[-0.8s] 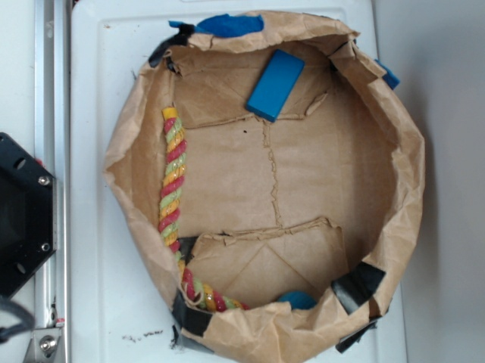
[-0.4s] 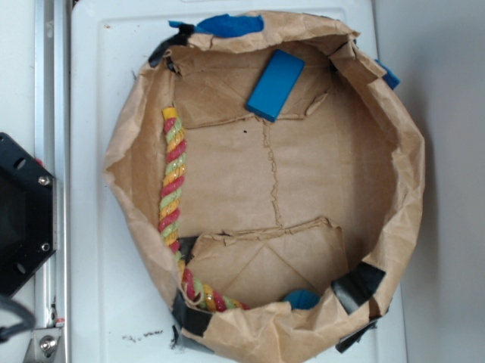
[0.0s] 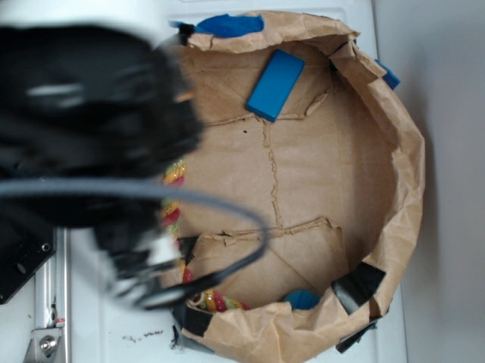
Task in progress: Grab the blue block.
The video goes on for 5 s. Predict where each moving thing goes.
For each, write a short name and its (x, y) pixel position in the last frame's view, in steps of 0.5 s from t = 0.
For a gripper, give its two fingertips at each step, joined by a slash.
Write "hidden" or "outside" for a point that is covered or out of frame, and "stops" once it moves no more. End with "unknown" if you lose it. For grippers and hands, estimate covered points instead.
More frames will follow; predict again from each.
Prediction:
black robot gripper: (91, 155)/(159, 223) (164, 138)/(223, 190) (212, 123)/(264, 165) (222, 112)/(271, 151) (234, 98)/(280, 134) (241, 89)/(285, 122) (242, 86)/(286, 117) (248, 94)/(292, 127) (253, 97)/(296, 131) (246, 85)/(286, 117) (233, 79)/(271, 107)

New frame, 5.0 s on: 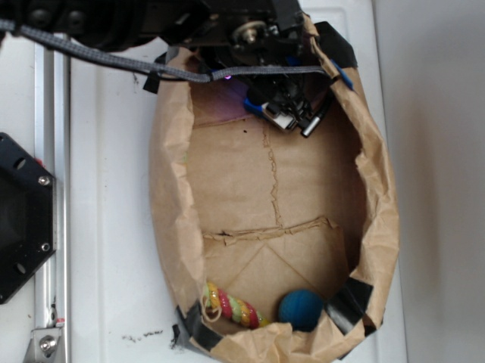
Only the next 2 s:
blue rectangular block: (275, 85) (272, 81) (272, 79) (270, 81) (258, 82)
black robot gripper: (233, 79)/(271, 107) (245, 76)/(280, 103) (254, 76)/(285, 99) (253, 78)/(279, 98) (242, 78)/(267, 100)

